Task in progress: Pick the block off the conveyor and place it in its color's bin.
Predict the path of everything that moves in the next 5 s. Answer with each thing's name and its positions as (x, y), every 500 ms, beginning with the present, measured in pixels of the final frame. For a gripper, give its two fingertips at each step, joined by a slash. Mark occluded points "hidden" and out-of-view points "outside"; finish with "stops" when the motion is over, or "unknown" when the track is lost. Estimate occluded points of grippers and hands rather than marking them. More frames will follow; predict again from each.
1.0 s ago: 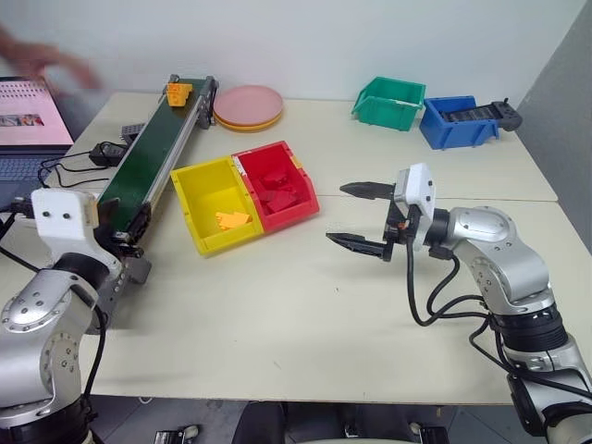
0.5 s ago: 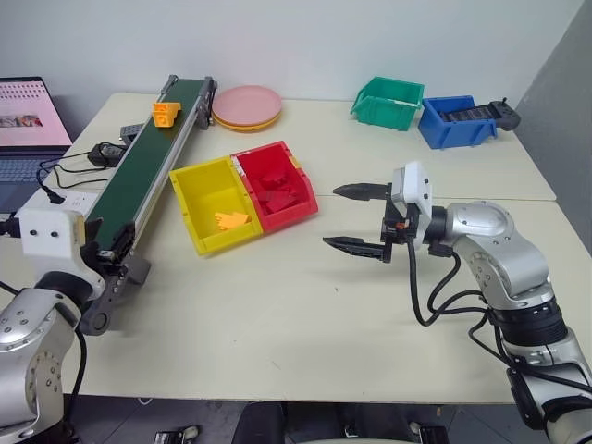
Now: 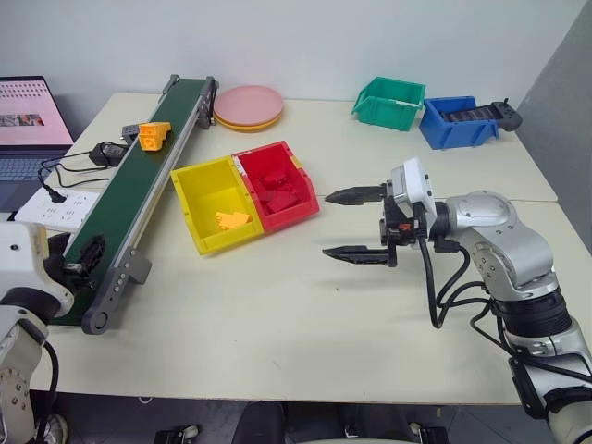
orange-yellow toy block: (154, 136) (137, 162) (118, 193) (92, 234) (79, 249) (147, 192) (229, 142) (278, 158) (239, 149) (203, 172) (199, 191)
left gripper: (69, 233)/(101, 236) (60, 238)/(98, 241) (67, 256)/(103, 257) (65, 253)/(96, 258) (57, 258)/(90, 256) (128, 197)/(156, 202) (211, 144)/(235, 155) (264, 157)/(281, 168) (222, 148)/(242, 160) (187, 173)/(210, 184) (171, 180)/(202, 193)
right gripper: (325, 199)/(323, 251) (323, 200)/(322, 253) (320, 207)/(321, 261) (317, 216)/(321, 270) (316, 216)/(321, 272) (329, 199)/(327, 256) (345, 184)/(335, 241) (363, 191)/(344, 246) (364, 193)/(346, 249) (351, 194)/(338, 251) (345, 194)/(334, 250)

